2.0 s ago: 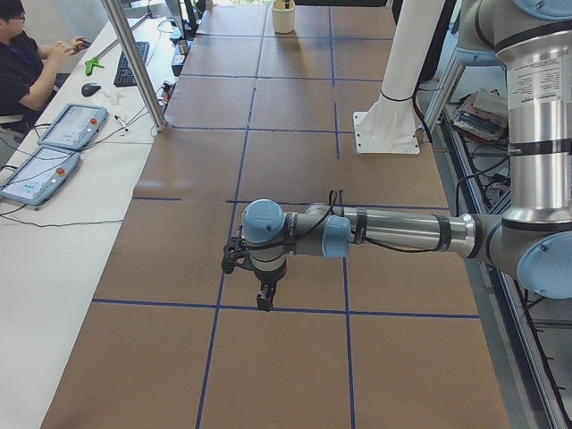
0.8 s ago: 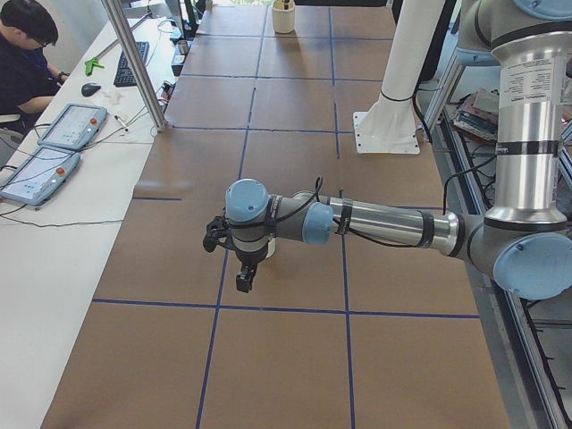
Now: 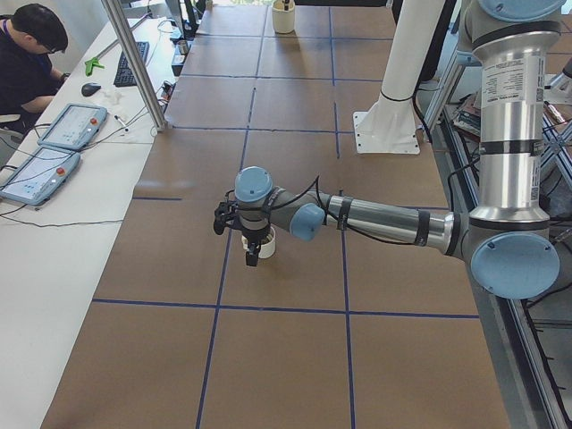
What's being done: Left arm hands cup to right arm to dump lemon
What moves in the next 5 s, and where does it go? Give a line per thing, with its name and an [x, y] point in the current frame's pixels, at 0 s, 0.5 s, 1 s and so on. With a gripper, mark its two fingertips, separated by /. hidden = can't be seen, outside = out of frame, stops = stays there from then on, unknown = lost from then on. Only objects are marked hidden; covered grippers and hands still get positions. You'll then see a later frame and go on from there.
white cup with handle: [261, 245] [261, 245] [261, 245] [261, 245] [260, 244] [259, 243] [255, 227] [248, 202] [241, 170] [237, 146] [236, 131]
robot's left gripper: [254, 262]/[260, 236] [258, 260]/[261, 235] [258, 265]/[261, 241] [260, 263]/[263, 239] [259, 258]/[260, 239] [259, 247]/[259, 246] [257, 236]/[257, 235] [247, 205]/[247, 204] [238, 174]/[238, 173] [237, 147]/[237, 146] [234, 132]/[234, 131]
robot's right gripper: [287, 13]/[285, 7] [287, 13]/[285, 7] [287, 13]/[285, 7] [287, 14]/[285, 7] [287, 14]/[285, 7] [287, 14]/[285, 7] [286, 13]/[283, 7] [278, 15]/[273, 8] [262, 27]/[254, 20] [251, 44]/[241, 37] [242, 64]/[233, 55]

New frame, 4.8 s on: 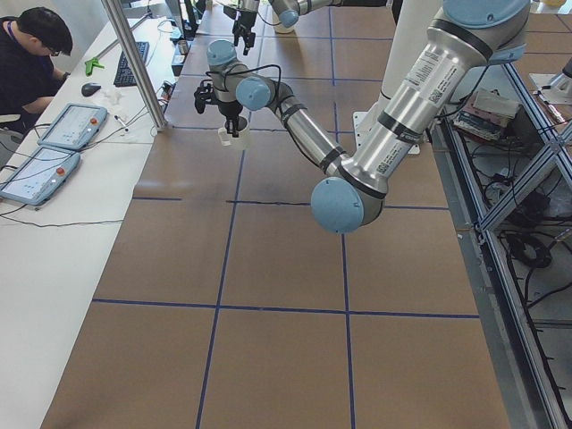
white cup with handle: [237, 136] [235, 124] [231, 113] [235, 108] [243, 102] [248, 99] [252, 97] [255, 95] [257, 94] stops
robot's left gripper: [236, 137]/[236, 137] [234, 124]/[234, 123] [231, 116]/[231, 115] [233, 111]/[233, 110] [245, 104]/[245, 103] [249, 100]/[249, 100] [254, 100]/[254, 99] [257, 97]/[257, 96] [260, 93]/[260, 92] stops
robot's right gripper: [245, 57]/[236, 49] [244, 73]/[235, 63] [254, 91]/[244, 81] [262, 97]/[251, 87] stops

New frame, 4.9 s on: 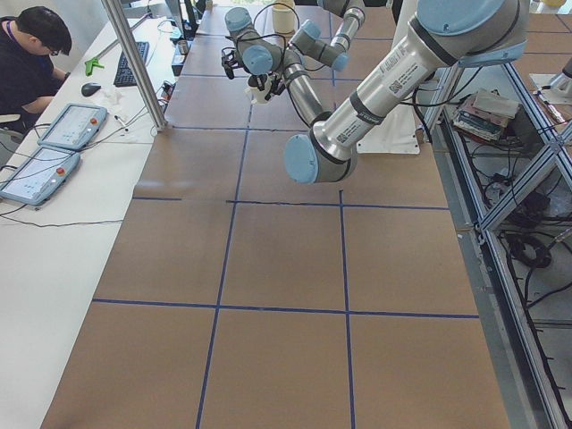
white cup with handle: [259, 91] [260, 92] [260, 93] [255, 81] [261, 59] [269, 36] [280, 26] [282, 16] [282, 7] hidden hidden
robot's left gripper: [262, 91]/[262, 90] [262, 92]/[258, 79] [253, 107]/[248, 87] [241, 147]/[244, 127] [236, 182]/[243, 161] [235, 201]/[243, 180] [234, 205]/[241, 185] [235, 203]/[242, 183] stops
robot's right gripper: [265, 100]/[255, 90] [266, 100]/[255, 90] [267, 102]/[257, 92] [261, 96]/[252, 86] [258, 74]/[251, 63] [271, 50]/[266, 40] [283, 36]/[279, 30] [288, 26]/[285, 24] [285, 10]/[285, 13] outside/[285, 8] outside/[284, 1]

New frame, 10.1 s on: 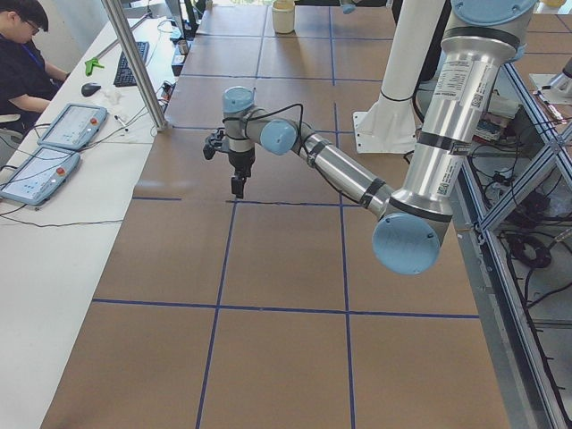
white cup with handle: hidden hidden hidden hidden hidden [236, 52] [242, 68] [249, 85] [254, 96] [257, 98] [260, 100]
robot's left gripper: [240, 198]/[247, 179] [241, 198]/[248, 178] [241, 199]/[248, 179] [241, 197]/[248, 177] [242, 192]/[249, 172] [242, 184]/[250, 164] [244, 171]/[249, 151] [252, 143]/[252, 123] [261, 119]/[258, 100] [265, 107]/[257, 90] [271, 106]/[262, 89]
robot's right gripper: outside [292, 0]/outside outside outside [241, 22]/[241, 17] [235, 61]/[234, 53] [242, 89]/[237, 78] [253, 100]/[246, 88] [262, 109]/[253, 96] [267, 112]/[258, 98] [266, 111]/[258, 98]

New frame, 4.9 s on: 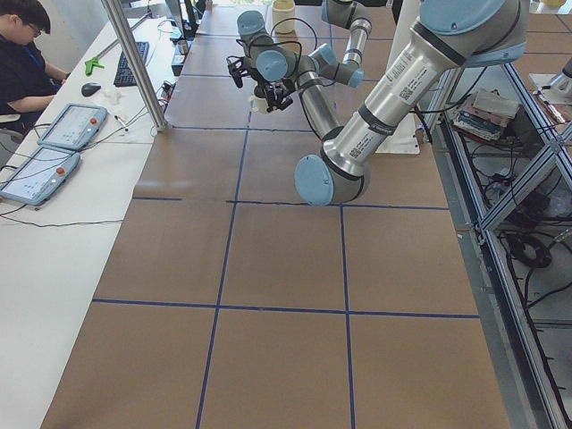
robot's left gripper: [270, 106]/[262, 89] [272, 106]/[264, 89] [273, 106]/[265, 90] [272, 105]/[266, 94] [272, 105]/[267, 95] [272, 105]/[268, 96] [271, 104]/[268, 98] stops

